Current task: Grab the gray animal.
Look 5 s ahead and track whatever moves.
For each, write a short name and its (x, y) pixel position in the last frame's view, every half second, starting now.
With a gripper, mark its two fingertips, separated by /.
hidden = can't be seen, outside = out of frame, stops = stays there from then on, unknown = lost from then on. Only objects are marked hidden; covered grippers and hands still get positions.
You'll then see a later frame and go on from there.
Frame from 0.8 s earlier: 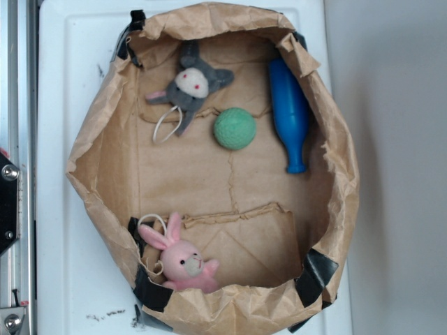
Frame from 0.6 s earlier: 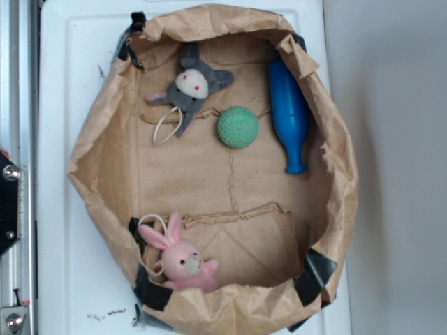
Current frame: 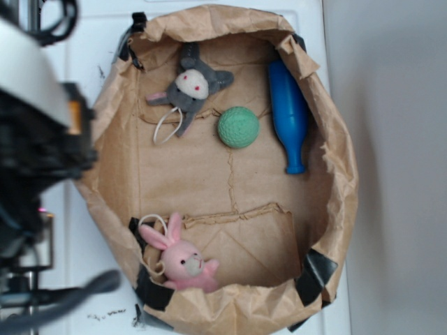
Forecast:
gray plush animal: (192, 86) (192, 86) (192, 86) (192, 86) (192, 86) (192, 86) (192, 86) (193, 87) (196, 91) (198, 95) (194, 92)
blue plastic bottle: (288, 112) (288, 112) (288, 112) (288, 112) (288, 112) (285, 112) (274, 113) (270, 114) stops
black robot gripper: (10, 157)/(52, 178) (137, 150)/(186, 162) (191, 115)/(243, 119) (206, 104)/(258, 102) (171, 119)/(223, 103) (158, 96)/(210, 76) (170, 97)/(222, 79) (179, 98)/(229, 81) (189, 94)/(221, 83) (196, 91)/(214, 85) (193, 89)/(210, 84)

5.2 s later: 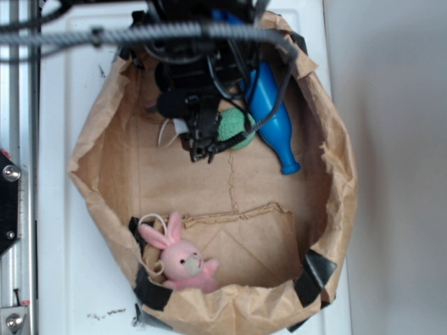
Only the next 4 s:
gray plush animal: (191, 90) (190, 90) (190, 89) (190, 89) (189, 90) (188, 91) (187, 94) (190, 96) (189, 103)
green ball: (235, 129) (235, 129) (235, 129) (235, 129) (234, 129) (230, 128) (228, 124) (226, 132) (222, 136)
blue plastic bottle: (270, 114) (270, 114) (269, 114) (269, 114) (268, 115) (266, 116) (264, 117) (261, 119) (260, 119)
black robot gripper: (191, 88)/(208, 84) (186, 83)/(223, 75) (184, 82)/(233, 71) (186, 86)/(235, 75) (187, 88)/(234, 78) (185, 85)/(228, 80) (189, 83)/(218, 81) (191, 85)/(212, 84) (189, 89)/(208, 89)

